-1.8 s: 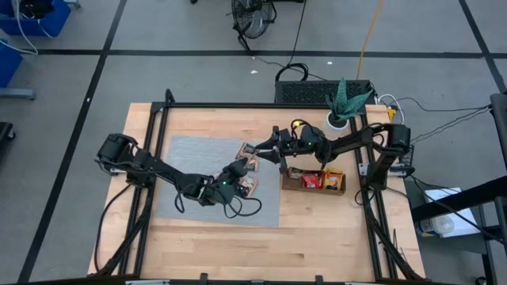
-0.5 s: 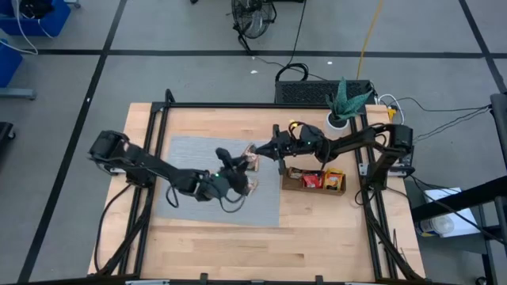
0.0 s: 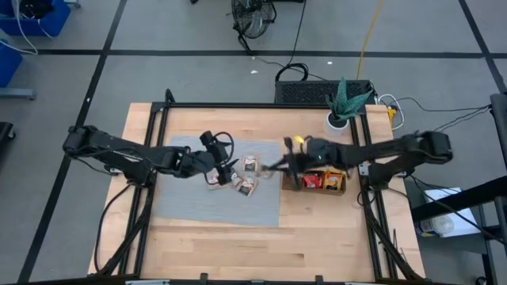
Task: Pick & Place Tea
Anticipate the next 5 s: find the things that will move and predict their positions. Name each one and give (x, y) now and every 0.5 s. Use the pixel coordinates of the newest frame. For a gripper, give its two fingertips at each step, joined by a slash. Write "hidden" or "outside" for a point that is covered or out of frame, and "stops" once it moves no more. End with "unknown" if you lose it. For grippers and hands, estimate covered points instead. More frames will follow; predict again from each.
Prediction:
beige tea bag: (265, 172) (277, 173) (288, 174) (299, 176) (298, 175) stops
robot's left gripper: (233, 143)/(240, 158) (229, 139)/(236, 151) (230, 141)/(237, 152) (230, 141)/(237, 152) (230, 141)/(237, 152) (230, 141)/(238, 152) (230, 141)/(238, 153) (230, 141)/(237, 153) (229, 159)/(232, 172) (234, 178)/(236, 189) (237, 176)/(241, 187)
robot's right gripper: (267, 166)/(267, 166) (290, 175)/(290, 175) (295, 176)/(295, 176) (297, 178)/(297, 178) (296, 178)/(296, 178) (297, 172)/(297, 172) (297, 171)/(297, 170) (295, 167)/(297, 160) (289, 164)/(292, 157) stops

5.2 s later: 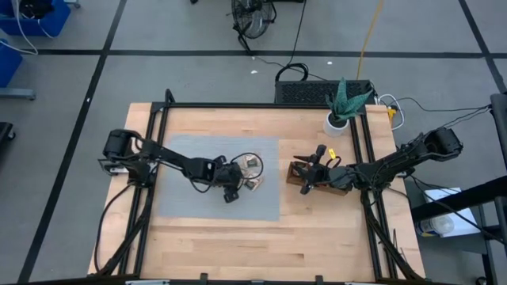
beige tea bag: (245, 173) hidden hidden hidden (242, 161) (249, 155) (261, 152) (262, 151) (261, 149) (264, 150) (269, 155)
robot's left gripper: (236, 176)/(240, 186) (234, 166)/(240, 176) (236, 169)/(242, 179) (232, 165)/(238, 174) (233, 171)/(234, 172) (241, 159)/(241, 159) (258, 156)/(258, 156) (258, 153)/(258, 154) (258, 152)/(258, 152) (258, 152)/(258, 152) (260, 164)/(262, 171)
robot's right gripper: (290, 163)/(293, 156) (290, 163)/(293, 156) (290, 163)/(293, 156) (290, 163)/(293, 156) (290, 163)/(293, 156) (285, 169)/(286, 162) (276, 155)/(277, 149) (269, 158)/(269, 153) (268, 155)/(268, 149) (266, 150)/(266, 149) (270, 144)/(270, 144)

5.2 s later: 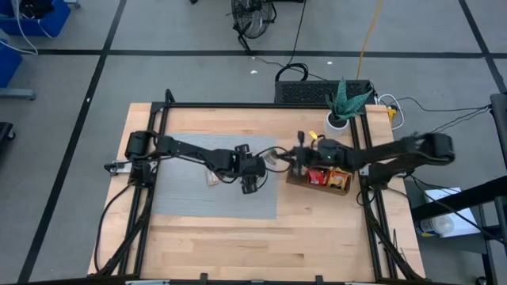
beige tea bag: (271, 157) (298, 169) (300, 170) (303, 163) (303, 163) (302, 163) hidden hidden hidden hidden hidden
robot's left gripper: (254, 164)/(256, 174) (264, 168)/(264, 181) (260, 167)/(260, 180) (259, 166)/(259, 179) stops
robot's right gripper: (274, 153)/(274, 153) (298, 169)/(298, 169) (301, 172)/(301, 172) (299, 166)/(299, 166) (299, 160)/(300, 156) (294, 165)/(294, 165) (297, 167)/(297, 167) (299, 172)/(299, 172) (300, 171)/(300, 171) (302, 166)/(302, 166) (293, 179)/(293, 179)

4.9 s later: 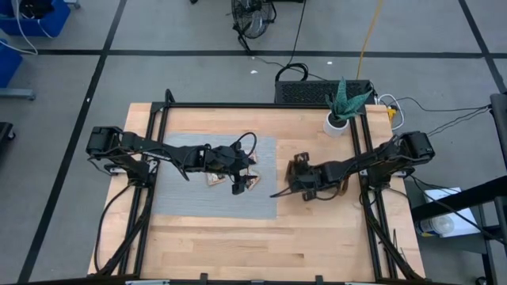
beige tea bag: (215, 177) (215, 177) (215, 177) (215, 177) hidden (216, 176) (216, 176) (217, 175) (222, 172) (258, 146) (267, 142)
robot's left gripper: (257, 163)/(258, 176) (257, 164)/(258, 177) (257, 163)/(258, 176) (253, 165)/(254, 177) (209, 177)/(214, 187) (199, 170)/(207, 178) (205, 172)/(212, 178) (207, 171)/(211, 175) (216, 167)/(216, 167) (252, 139)/(252, 139) (264, 134)/(264, 134)
robot's right gripper: (296, 174)/(296, 174) (291, 189)/(291, 189) (289, 187)/(289, 187) (287, 182)/(287, 182) (300, 174)/(300, 174) (301, 175)/(301, 175) (301, 175)/(301, 175) (300, 175)/(300, 175) (300, 175)/(300, 175) (299, 151)/(299, 151) (284, 142)/(285, 138)

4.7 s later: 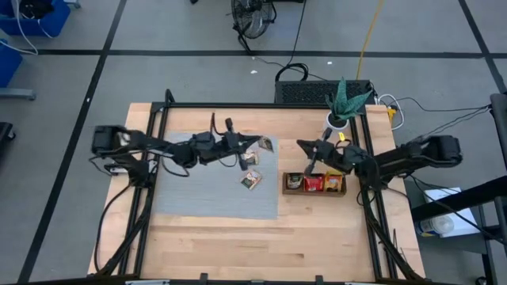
beige tea bag: (265, 144) (268, 140) (268, 138) (269, 139) (271, 141) (286, 162) (294, 181) (295, 184) hidden hidden hidden
robot's right gripper: (297, 141)/(297, 141) (276, 146)/(278, 139) (273, 146)/(275, 139) (270, 143)/(272, 138) (274, 140)/(274, 140) (289, 156)/(289, 156) (297, 184)/(297, 184) (296, 184)/(296, 184) (297, 173)/(297, 173) (296, 174)/(296, 174) (295, 172)/(296, 169)

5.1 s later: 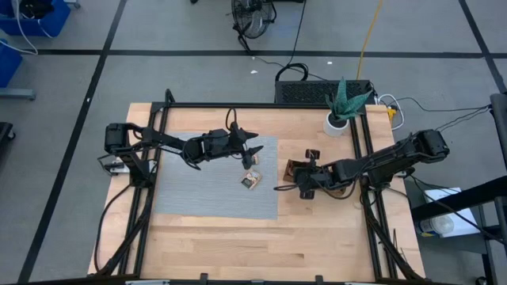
beige tea bag: (250, 158) (250, 158) (250, 158) (250, 158) (250, 158) (250, 158) (250, 172) (251, 185) hidden hidden hidden
beige tea bag: (251, 179) (251, 179) (251, 179) (251, 179) (251, 179) (250, 180) (249, 194) (248, 209) stops
grey placemat: (219, 175) (219, 175) (219, 175) (219, 175) (219, 175) (218, 176) (219, 185) (220, 194) stops
robot's left gripper: (260, 135)/(264, 146) (259, 136)/(264, 147) (247, 148)/(251, 159) (247, 137)/(250, 147) (246, 138)/(247, 139) (239, 154)/(239, 154) (244, 155)/(244, 156) (248, 177)/(249, 181) (250, 173)/(256, 183) (249, 178)/(255, 185) (245, 179)/(252, 186)
robot's right gripper: (295, 172)/(296, 169) (296, 168)/(296, 165) (291, 162)/(292, 159) stops

